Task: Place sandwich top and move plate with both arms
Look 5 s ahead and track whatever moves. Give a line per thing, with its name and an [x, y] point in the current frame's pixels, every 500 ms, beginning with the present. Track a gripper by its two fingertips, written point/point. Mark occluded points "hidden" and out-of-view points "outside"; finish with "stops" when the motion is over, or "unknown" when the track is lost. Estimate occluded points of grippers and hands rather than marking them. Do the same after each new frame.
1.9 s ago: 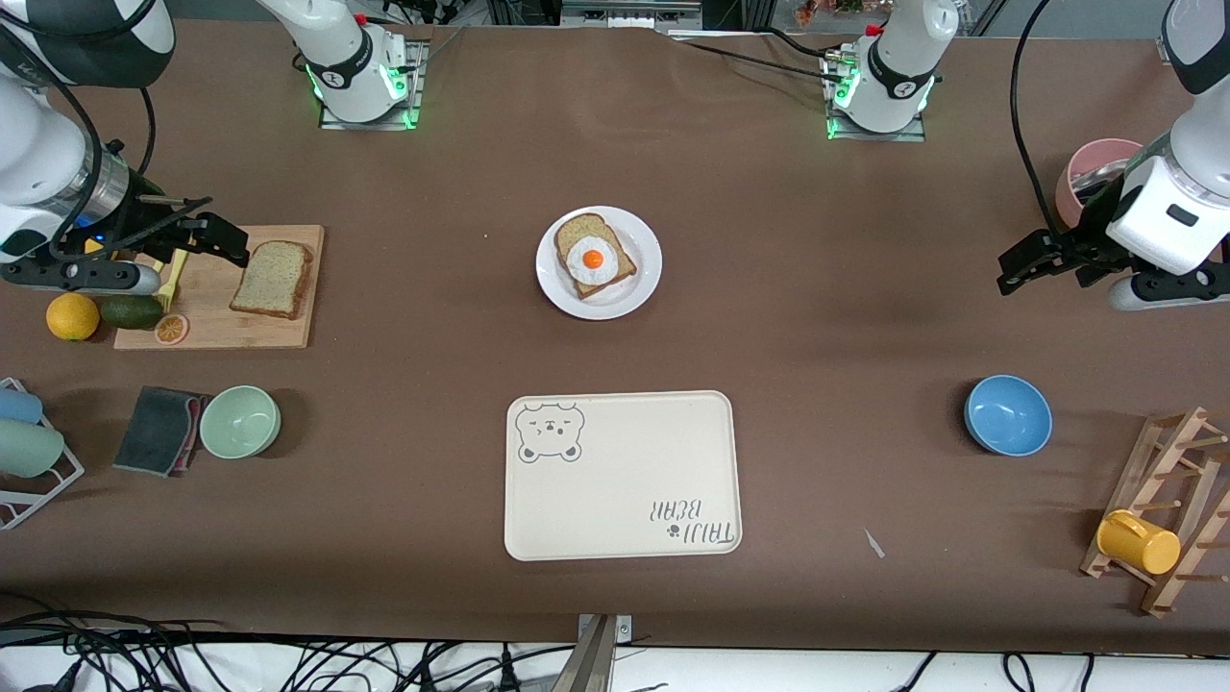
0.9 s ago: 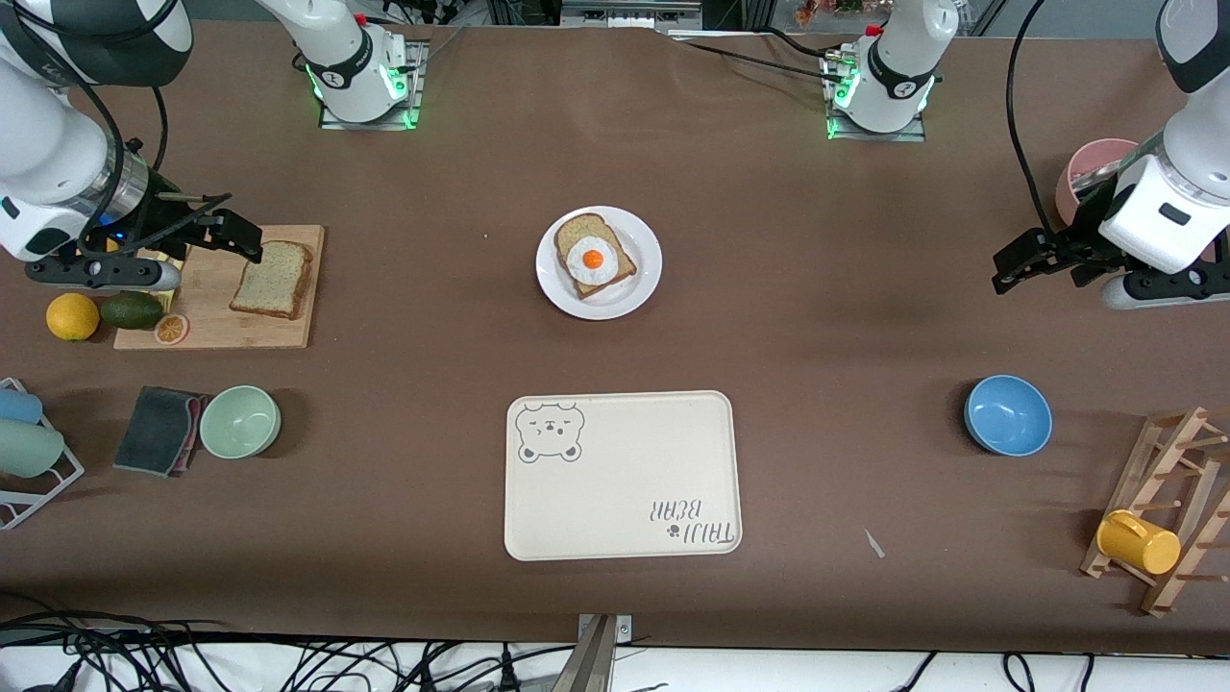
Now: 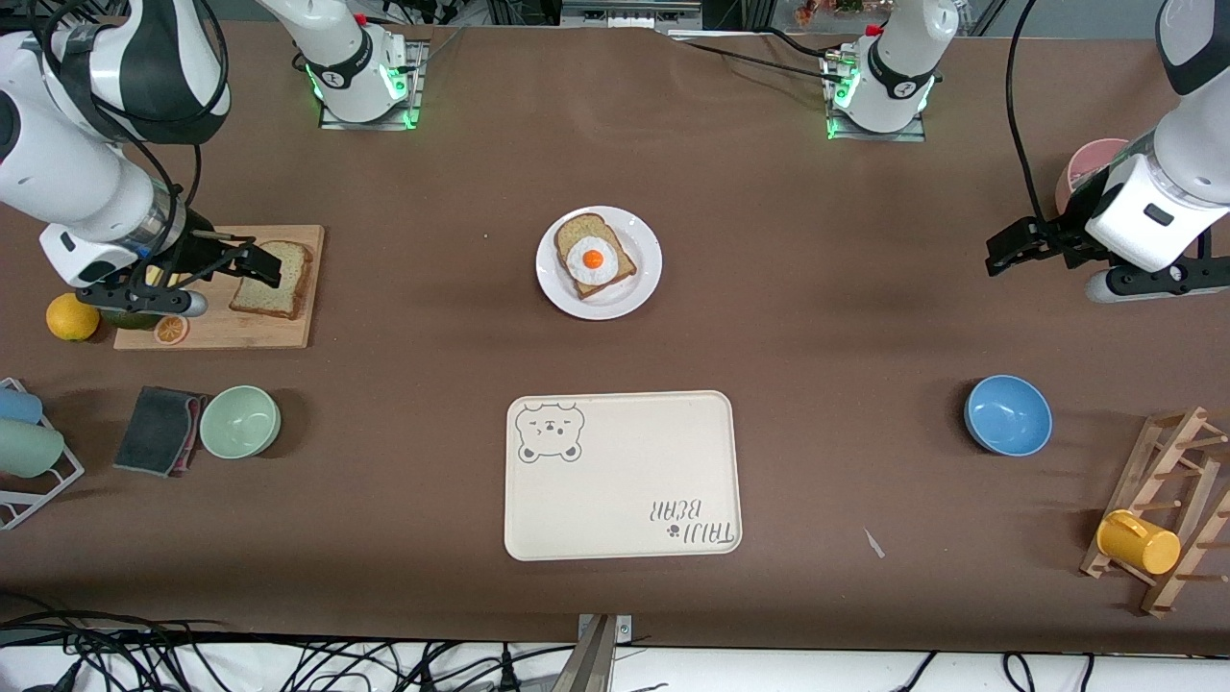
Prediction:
robot's right gripper: [212, 275]/[274, 282] [246, 290]/[302, 294] [246, 281]/[296, 285] [246, 285]/[295, 293] [254, 307]/[302, 315] [236, 317]/[285, 327] [266, 305]/[311, 316] [274, 293]/[318, 305] [286, 283]/[330, 295] [261, 282]/[303, 295] [259, 284]/[295, 296]

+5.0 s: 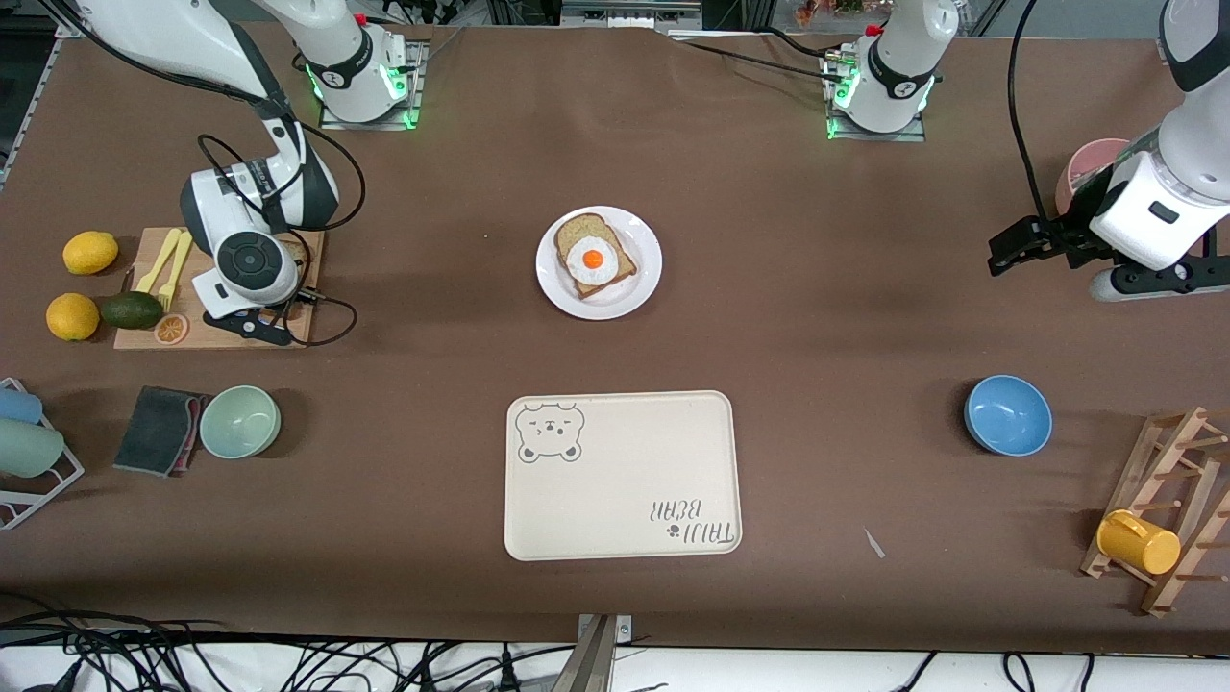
plain bread slice: [271, 279] [271, 279] [271, 279] [271, 278] [275, 277] hidden [536, 248] [548, 249] [569, 252] [589, 255] [599, 255]
robot's right gripper: [259, 284]/[295, 296] [262, 288]/[295, 299] [267, 289]/[299, 300] [274, 291]/[294, 299] [288, 293]/[296, 295] [383, 286]/[385, 286] [519, 257]/[522, 256] [584, 232]/[587, 231] [610, 242]/[612, 241] [605, 249]/[623, 244] [567, 266]/[621, 258]

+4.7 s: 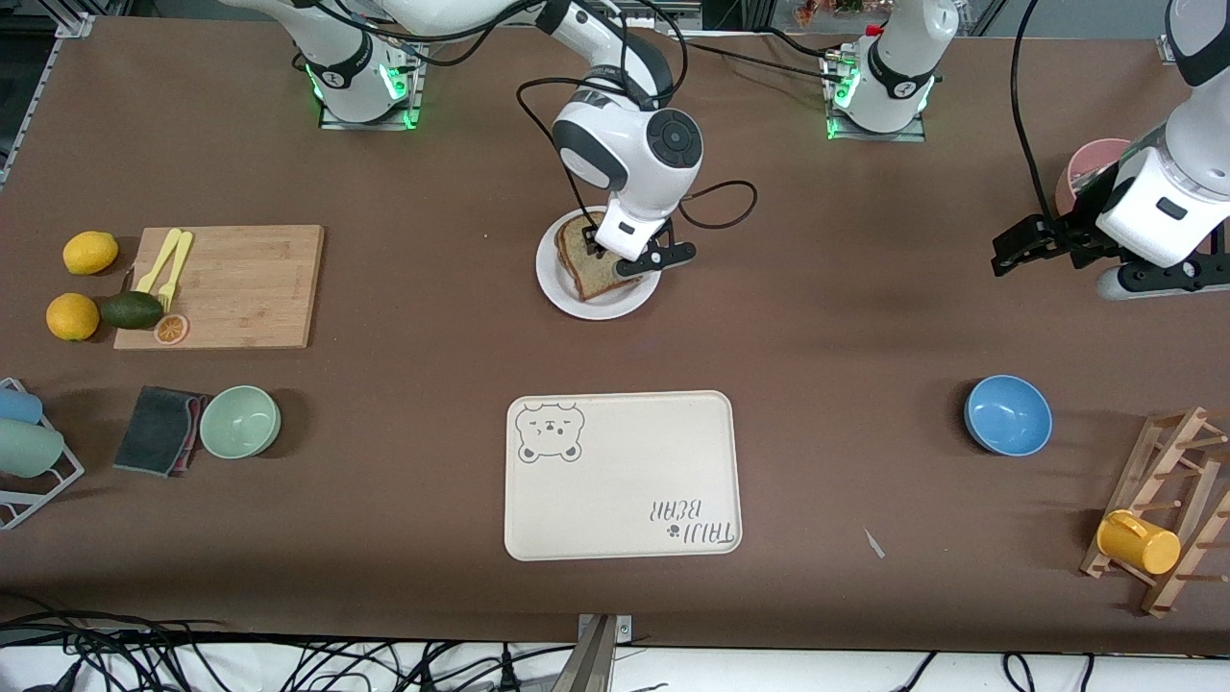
robot's left gripper: [997, 268]/[1069, 261] [997, 268]/[1069, 261] [998, 268]/[1071, 262] [1000, 274]/[1071, 267] [982, 277]/[1050, 269] [919, 281]/[978, 275] [834, 293]/[887, 283] [770, 317]/[816, 307] [714, 299]/[756, 294] [679, 288]/[715, 289] [651, 271]/[684, 274]
robot's right gripper: [598, 254]/[631, 246] [512, 284]/[574, 284] [370, 309]/[436, 326] [206, 284]/[280, 300] [140, 233]/[215, 242] [125, 223]/[200, 222] [152, 238]/[227, 233] [151, 245]/[225, 240] [143, 244]/[217, 241] [105, 241]/[183, 240] [50, 230]/[132, 227]

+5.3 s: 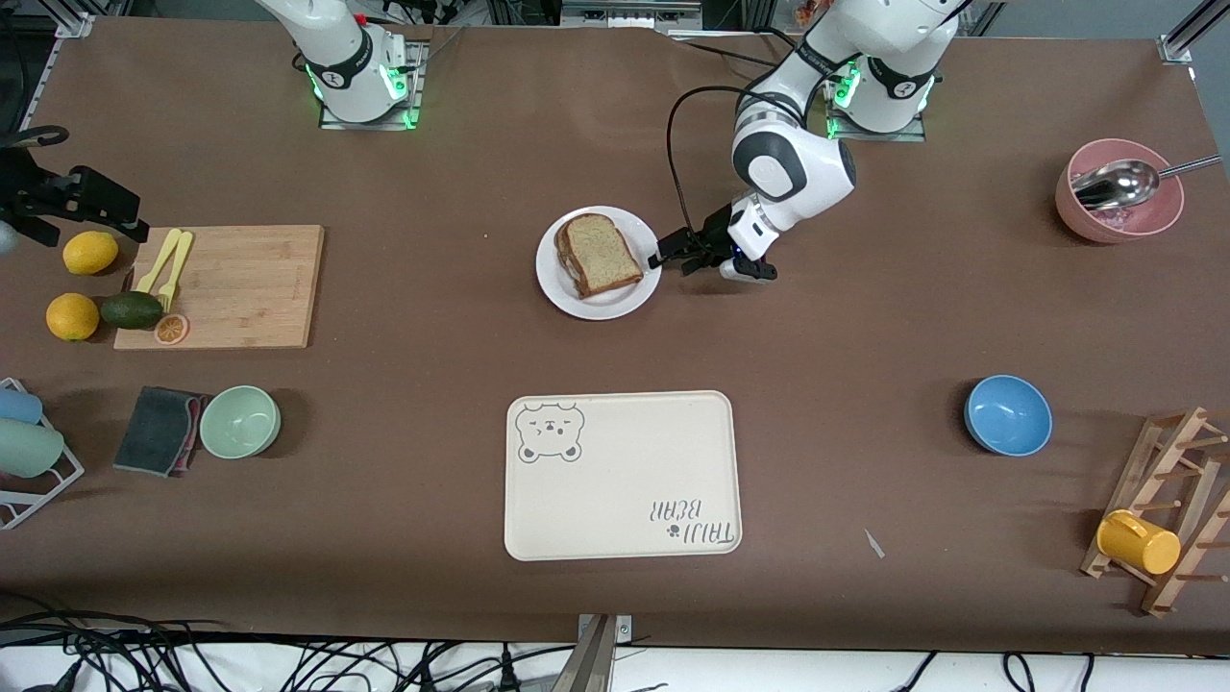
plain bread slice: [602, 254] [602, 254] [602, 254] [602, 255] [604, 284] [606, 319] [626, 386] [627, 446] [619, 465] [619, 471] [621, 476]
white round plate: [598, 263] [598, 263] [598, 263] [598, 263] [600, 291] [604, 325] [624, 392] [625, 451] [617, 469] stops
toast with fried egg: [594, 256] [594, 256] [594, 256] [594, 257] [595, 284] [597, 318] [615, 383] [615, 442] [606, 461] stops
robot's left gripper: [650, 265]/[681, 271] [634, 248]/[664, 254] [633, 250]/[651, 254] [639, 254]/[642, 255] [639, 266]/[642, 267] [643, 299]/[645, 300] [663, 362]/[665, 362] [667, 431]/[669, 430] [650, 442]/[652, 441] stops
robot's right gripper: [61, 238]/[142, 235] [50, 213]/[134, 212] [43, 208]/[126, 209] [79, 216]/[160, 218] [75, 223]/[155, 227] [83, 273]/[161, 279] [131, 281]/[207, 284] [152, 284]/[224, 286] stops

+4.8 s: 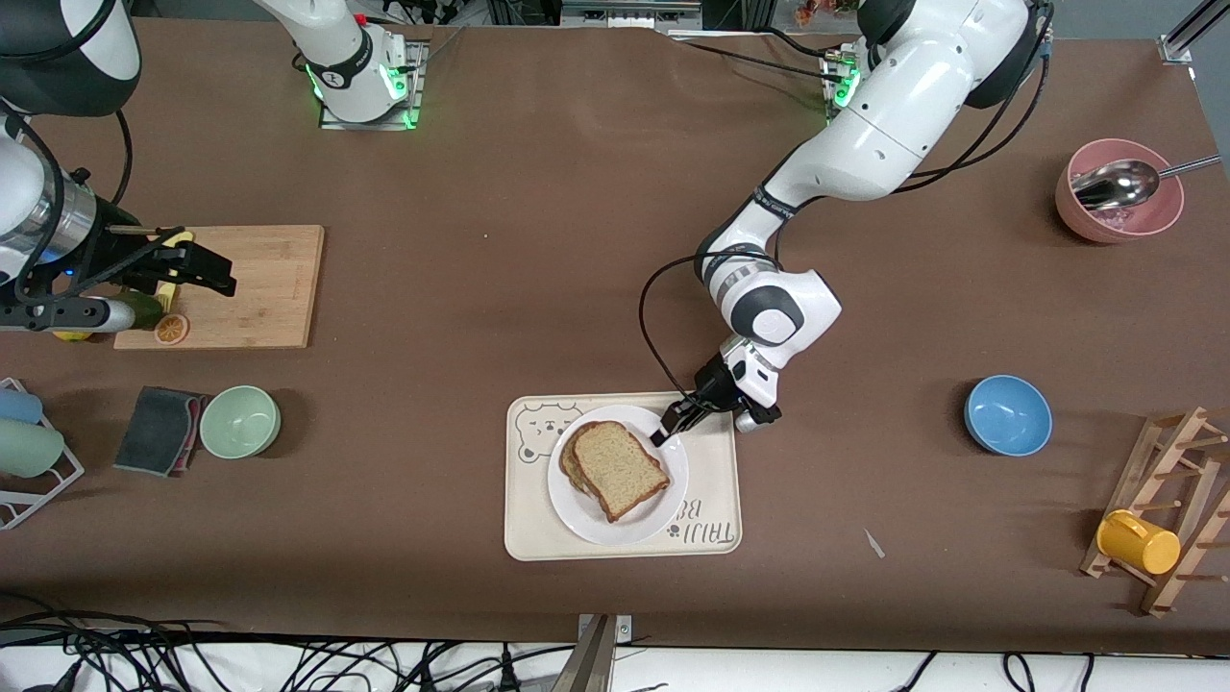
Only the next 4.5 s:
robot's left gripper: [653, 443]/[655, 442] [662, 456]/[671, 453] [690, 477]/[699, 474] [742, 508]/[754, 504] [787, 517]/[801, 513] [809, 487]/[829, 483] [851, 433]/[881, 434] [961, 389]/[1018, 390] [1018, 366]/[1081, 358] [1061, 344]/[1127, 333]
robot's right gripper: [157, 287]/[228, 289] [141, 296]/[211, 307] [137, 297]/[210, 308] [141, 293]/[214, 304] [165, 280]/[233, 298] stops

